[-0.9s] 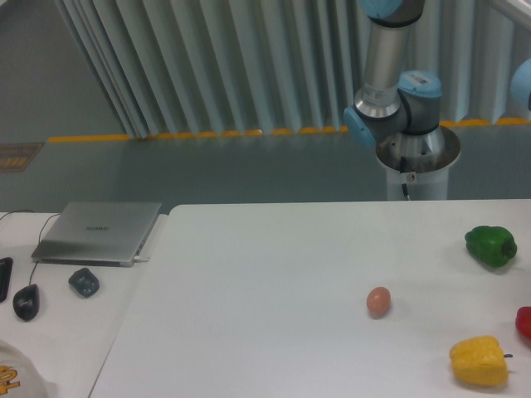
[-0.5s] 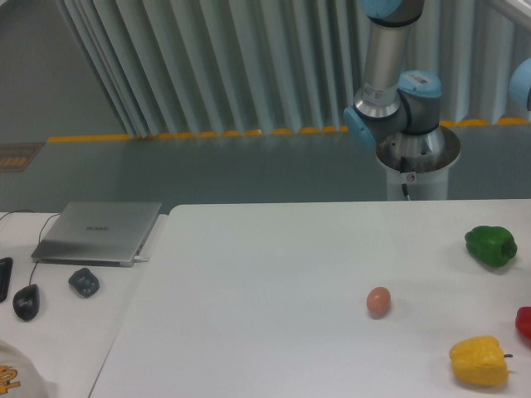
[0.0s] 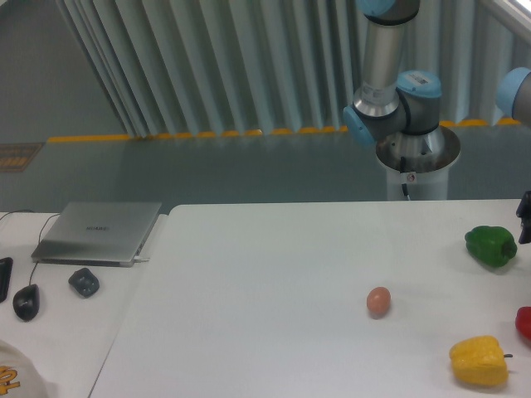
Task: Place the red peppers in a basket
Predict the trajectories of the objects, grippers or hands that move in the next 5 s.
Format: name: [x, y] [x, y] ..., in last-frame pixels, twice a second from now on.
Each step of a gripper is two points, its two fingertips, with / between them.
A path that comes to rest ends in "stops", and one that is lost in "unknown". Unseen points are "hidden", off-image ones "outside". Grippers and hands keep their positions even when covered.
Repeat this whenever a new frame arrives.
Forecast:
gripper: outside/[519, 247] outside outside outside outside outside outside outside outside outside outside

